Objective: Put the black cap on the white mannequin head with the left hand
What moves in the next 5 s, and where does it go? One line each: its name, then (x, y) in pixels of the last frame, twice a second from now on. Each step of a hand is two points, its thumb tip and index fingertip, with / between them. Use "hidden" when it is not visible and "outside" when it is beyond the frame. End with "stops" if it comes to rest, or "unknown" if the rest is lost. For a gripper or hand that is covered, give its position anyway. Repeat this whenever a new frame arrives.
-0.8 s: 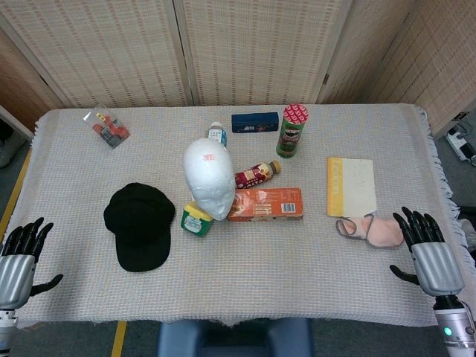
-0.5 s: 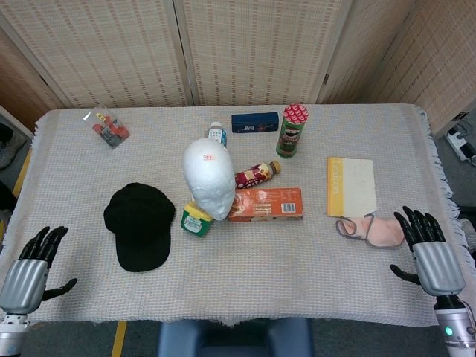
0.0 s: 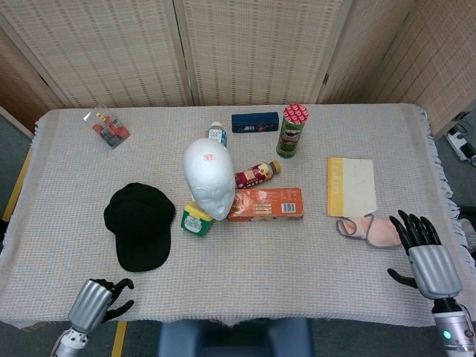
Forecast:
black cap: (140, 225) (140, 225) (140, 225) (137, 222) (134, 215) (129, 206) (122, 191) (121, 161) (151, 115) (200, 113) (225, 140)
left hand: (133, 301)/(132, 288) (160, 285)/(164, 273) (153, 272)/(157, 260) (144, 265)/(144, 254) (134, 256)/(133, 245) (120, 244)/(119, 233) (95, 214)/(91, 205) (82, 168)/(77, 162) (112, 120)/(106, 114) (169, 117)/(167, 111) (193, 138)/(194, 132)
right hand: (388, 270)/(390, 216) (389, 273)/(390, 219) (389, 273)/(390, 219) (387, 276)/(387, 221) (386, 278)/(385, 223) (384, 279)/(382, 224) (384, 281)/(381, 226) (385, 282)/(383, 226) (387, 280)/(386, 223) (391, 276)/(391, 220) (394, 275)/(395, 217)

